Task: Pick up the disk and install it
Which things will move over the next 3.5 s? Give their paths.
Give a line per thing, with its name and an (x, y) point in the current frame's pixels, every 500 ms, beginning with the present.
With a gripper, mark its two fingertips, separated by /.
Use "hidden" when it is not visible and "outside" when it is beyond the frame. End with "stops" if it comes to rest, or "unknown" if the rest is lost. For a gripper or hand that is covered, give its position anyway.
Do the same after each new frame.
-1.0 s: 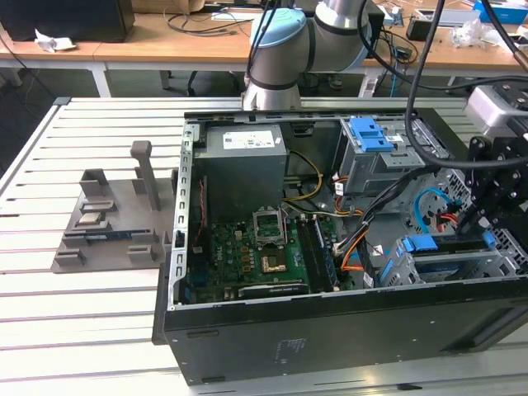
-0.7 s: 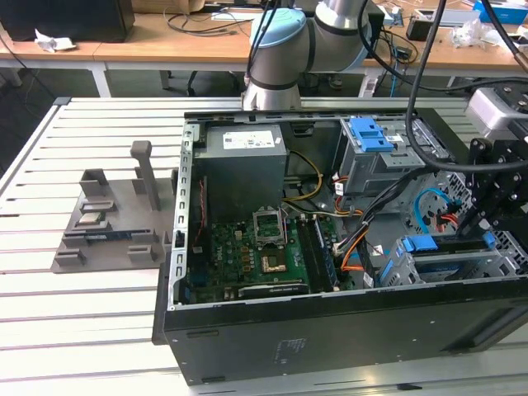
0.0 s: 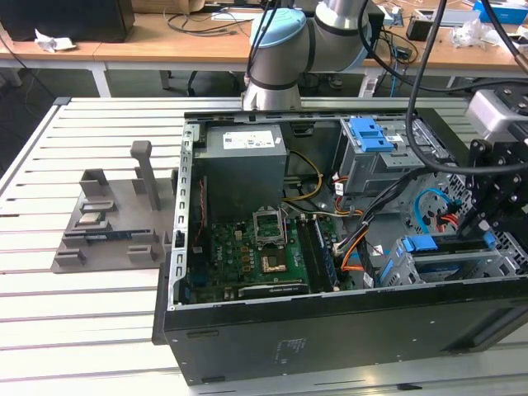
gripper: (467, 228)/(470, 233) (468, 232)/(471, 237) (468, 234)/(471, 238) (466, 231)/(472, 241) (474, 216)/(479, 223) (486, 201)/(486, 201) (486, 201)/(487, 201) (483, 196)/(490, 205)

